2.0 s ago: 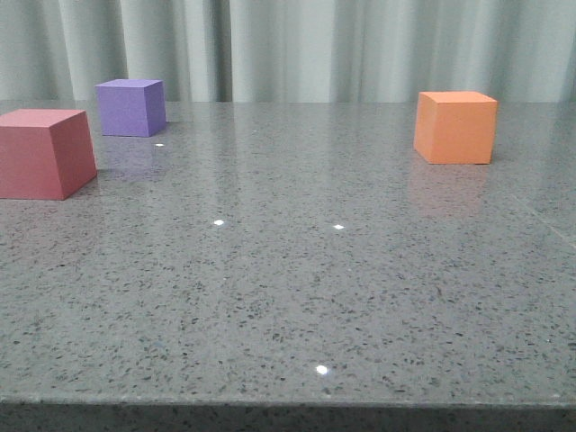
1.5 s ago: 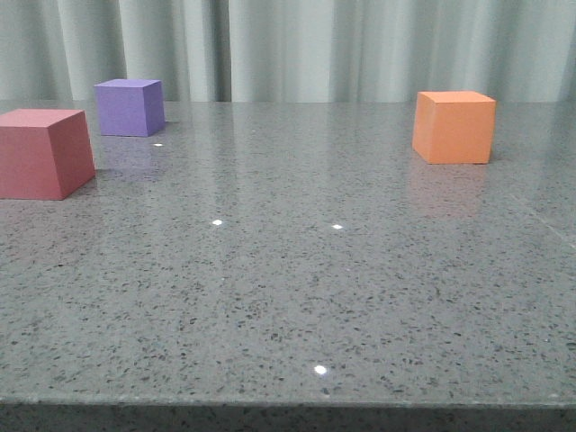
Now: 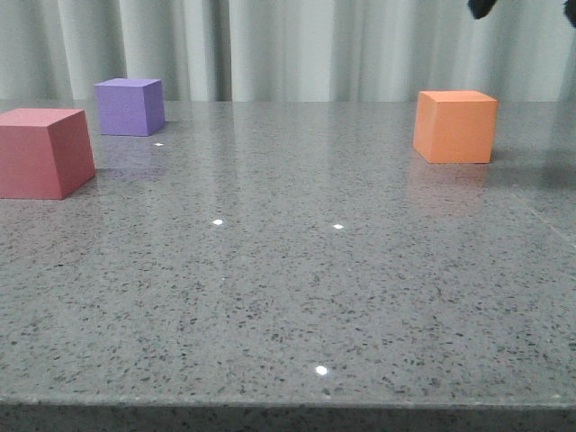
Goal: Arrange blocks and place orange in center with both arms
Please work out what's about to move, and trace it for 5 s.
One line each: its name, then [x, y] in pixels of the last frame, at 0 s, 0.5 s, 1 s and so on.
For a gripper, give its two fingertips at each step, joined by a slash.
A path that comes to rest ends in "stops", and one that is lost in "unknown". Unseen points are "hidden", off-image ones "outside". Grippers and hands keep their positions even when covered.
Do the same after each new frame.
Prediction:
orange block: [455, 127] [455, 127] [455, 124] [416, 121] [350, 118] [285, 115] [258, 116] [258, 120] [258, 123] stops
robot's right gripper: [499, 0]/[574, 9] [444, 55]/[507, 59] [429, 114]/[486, 116] [382, 55]/[428, 60] [267, 78]/[314, 87] [238, 98]/[284, 105] [233, 101]/[292, 109] [245, 48]/[309, 52] outside outside outside

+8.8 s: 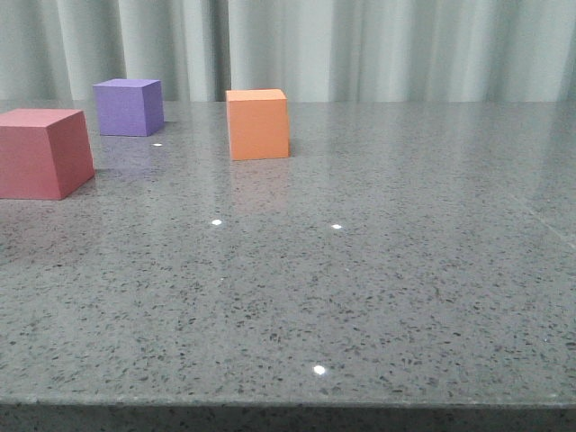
orange block: [257, 124] [257, 124] [257, 124] [257, 124] [257, 124] [257, 124] [235, 105] [180, 57] [124, 10] [86, 29] [78, 75]
robot's left gripper: outside outside outside [241, 14]/[299, 3] [233, 49]/[290, 41] [234, 90]/[288, 85] [233, 112]/[282, 109] [229, 61]/[269, 60] outside [36, 16]/[79, 14] [60, 69]/[100, 68]

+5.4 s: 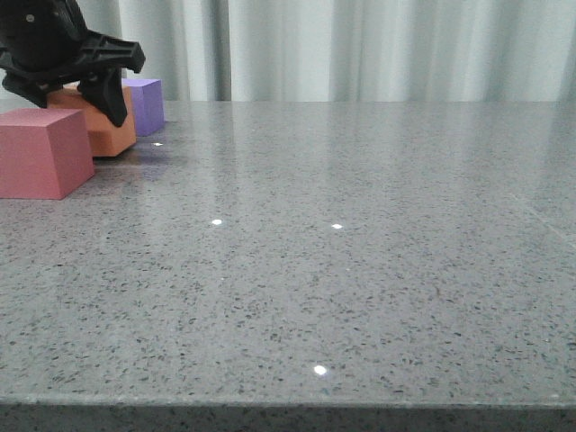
robot's left gripper: [74, 108]/[112, 108] [76, 112]/[113, 112] [52, 73]/[116, 72] outside outside outside outside outside outside outside outside

